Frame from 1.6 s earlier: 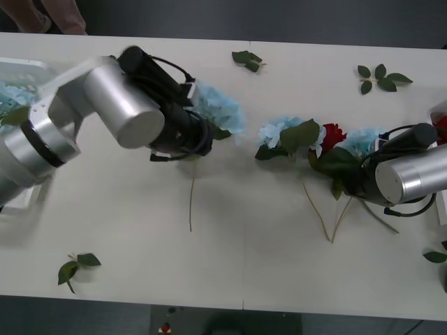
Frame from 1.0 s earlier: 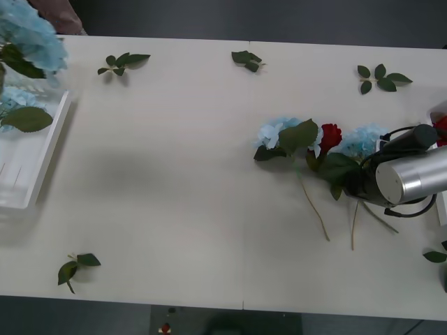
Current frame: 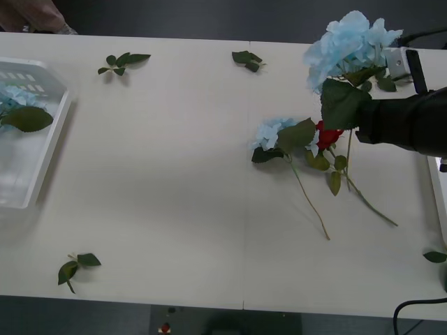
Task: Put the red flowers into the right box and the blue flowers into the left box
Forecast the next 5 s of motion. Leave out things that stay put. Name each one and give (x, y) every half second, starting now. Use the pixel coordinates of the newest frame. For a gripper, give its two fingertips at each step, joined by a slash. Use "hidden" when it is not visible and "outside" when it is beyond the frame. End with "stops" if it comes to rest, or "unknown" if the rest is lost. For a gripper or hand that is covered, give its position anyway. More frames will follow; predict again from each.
blue hydrangea flower: (349, 78) (330, 60) (304, 41) (280, 32) (274, 31) (274, 31) (272, 34) (269, 36) (263, 45) (159, 27) hidden
left gripper: outside outside outside (80, 78)/(46, 86) (168, 93)/(131, 98) (241, 128)/(206, 127) (251, 137)/(229, 136) (248, 135)/(243, 135) (242, 127)/(237, 127) (141, 101)/(136, 102) outside
right gripper: (350, 119)/(353, 119) (318, 96)/(322, 98) (281, 75)/(286, 76) (254, 66)/(258, 68) (247, 66)/(251, 68) (247, 66)/(251, 68) (247, 66)/(251, 68) (247, 66)/(251, 68) (247, 55)/(250, 75) (245, 52)/(251, 77) (278, 82)/(284, 98)

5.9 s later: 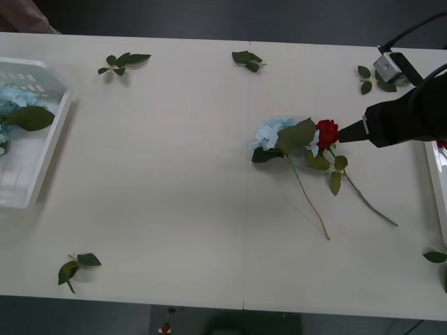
left gripper: outside outside outside outside (67, 133)/(54, 133) (122, 118)/(107, 119) (160, 114)/(139, 109) (162, 124)/(134, 109) (163, 134)/(129, 109) (165, 138)/(129, 110) (168, 149)/(134, 119)
right gripper: (338, 136)/(345, 137) (352, 146)/(358, 145) (350, 153)/(356, 150) (335, 158)/(343, 153) (330, 160)/(336, 156) (338, 160)/(342, 157) outside outside outside outside outside

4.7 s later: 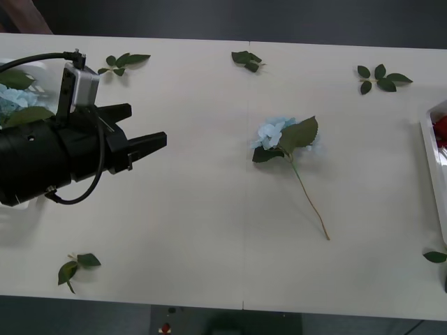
blue hydrangea flower: (289, 156) (289, 156) (289, 156) (289, 156) (289, 156) (289, 156) (289, 156) (289, 156) (288, 145) (286, 131) (285, 117)
left gripper: (166, 139)/(131, 110) (169, 156)/(136, 124) (165, 173)/(136, 137) (162, 181)/(132, 141) (163, 181)/(134, 136) (164, 180)/(136, 134) (159, 181)/(132, 133) (151, 181)/(125, 133) stops
right gripper: outside outside outside (391, 140)/(398, 139) (346, 146)/(357, 143) (303, 164)/(320, 157) (283, 178)/(304, 168) (271, 187)/(298, 174) (273, 175)/(296, 165) (280, 159)/(294, 153) (286, 142)/(292, 140)

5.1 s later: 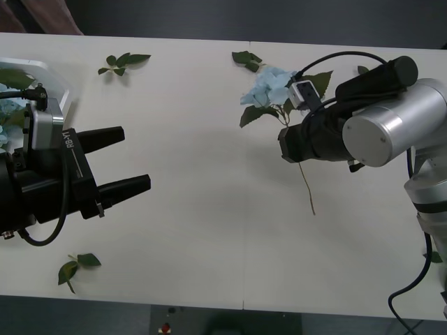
blue hydrangea flower: (284, 114) (260, 66) (240, 36) (233, 23) (229, 20) (230, 19) (223, 17) (99, 24) (24, 28) hidden hidden
left gripper: (149, 182)/(124, 133) (149, 182)/(124, 133) (151, 182)/(126, 134) (184, 173)/(159, 133) (229, 150)/(209, 126) (239, 128)/(233, 120) (238, 126)/(235, 121) (125, 117)/(121, 114) (57, 112)/(53, 110) outside outside
right gripper: (288, 139)/(292, 137) (262, 107)/(266, 107) (236, 79)/(240, 80) (222, 61)/(226, 63) (214, 57)/(219, 59) (214, 57)/(219, 59) (211, 55)/(223, 60) (206, 55)/(234, 62) (215, 65)/(249, 66) (245, 90)/(270, 74) (295, 119)/(310, 85)

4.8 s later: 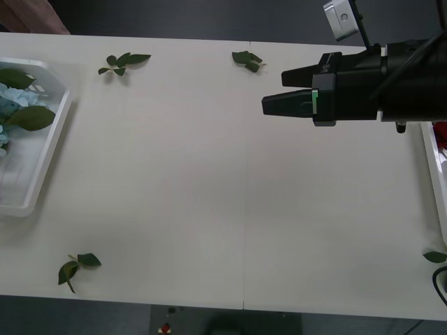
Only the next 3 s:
left gripper: outside outside outside outside (93, 154)/(68, 119) (152, 177)/(131, 136) (166, 177)/(146, 133)
right gripper: (263, 105)/(282, 79) (344, 140)/(351, 94) (390, 159)/(384, 104) (411, 155)/(403, 99) stops

